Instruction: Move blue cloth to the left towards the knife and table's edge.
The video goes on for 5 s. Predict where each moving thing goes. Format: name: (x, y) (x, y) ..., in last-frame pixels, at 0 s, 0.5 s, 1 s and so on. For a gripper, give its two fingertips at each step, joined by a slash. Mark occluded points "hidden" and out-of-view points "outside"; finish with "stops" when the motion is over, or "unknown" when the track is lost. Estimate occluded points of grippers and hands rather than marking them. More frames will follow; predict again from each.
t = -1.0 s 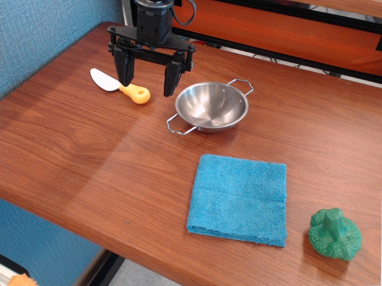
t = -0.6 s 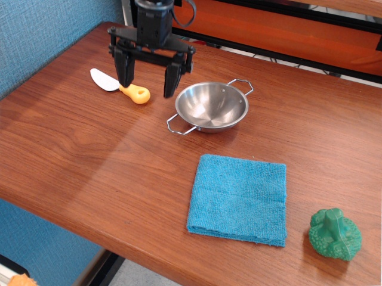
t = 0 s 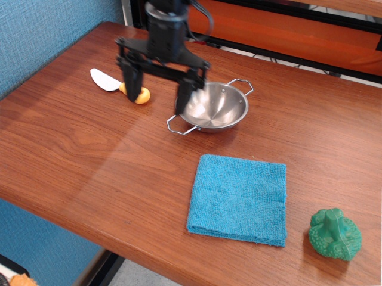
blue cloth: (239, 200) (239, 200) (239, 200) (232, 198) (192, 188) (155, 173) (128, 157) (104, 143) (91, 138) (75, 139) (73, 138)
black robot gripper: (133, 102)/(179, 115) (175, 151)/(224, 168) (204, 191)/(251, 209) (198, 194)/(241, 210) (161, 181)/(200, 198) (126, 165)/(162, 182) (100, 151)/(135, 166) (77, 139)/(111, 153) (64, 135)/(98, 148) (47, 128)/(82, 141) (50, 108)/(89, 121)

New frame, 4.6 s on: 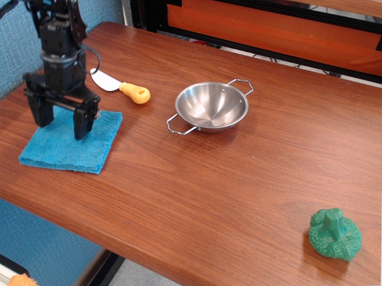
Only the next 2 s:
black robot gripper: (43, 126)/(79, 139) (52, 103)/(91, 117) (86, 91)/(129, 106) (163, 95)/(210, 110) (218, 90)/(268, 108)

